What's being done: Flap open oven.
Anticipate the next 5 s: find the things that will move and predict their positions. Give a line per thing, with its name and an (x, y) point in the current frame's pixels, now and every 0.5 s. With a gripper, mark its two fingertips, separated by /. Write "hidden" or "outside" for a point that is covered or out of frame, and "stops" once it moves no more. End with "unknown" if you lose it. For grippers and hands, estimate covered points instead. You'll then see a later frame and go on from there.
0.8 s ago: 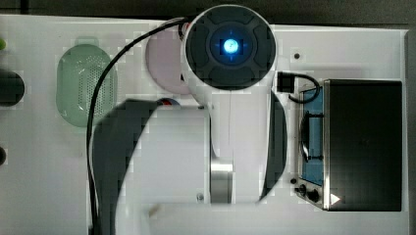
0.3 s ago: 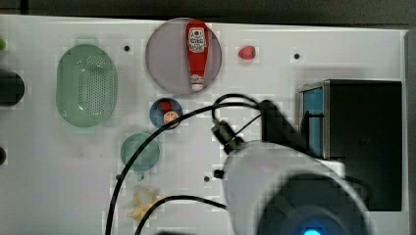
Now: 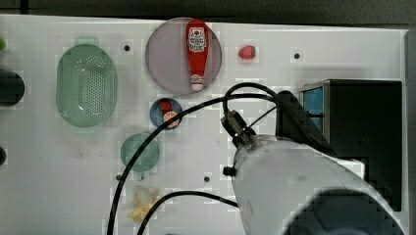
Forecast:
blue oven door with black handle: (313, 135) (313, 135) (313, 135) (313, 135) (313, 135) (313, 135) (313, 135) (310, 135) (297, 135) (284, 134) (277, 134)
gripper: (263, 165)/(237, 129) (247, 154)/(237, 141) (272, 159)/(261, 149) (330, 147)/(317, 142) (332, 149)/(321, 147) (325, 142)/(314, 141) (326, 140)/(315, 139) (317, 136)/(307, 136) (298, 133)/(288, 133) (268, 132)/(259, 133) (252, 140)/(245, 141)

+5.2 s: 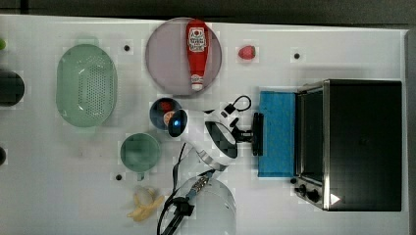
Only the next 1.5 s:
gripper: (252, 139)/(245, 139) (238, 125)/(229, 120) (227, 119)/(218, 111) (247, 130)/(237, 119)

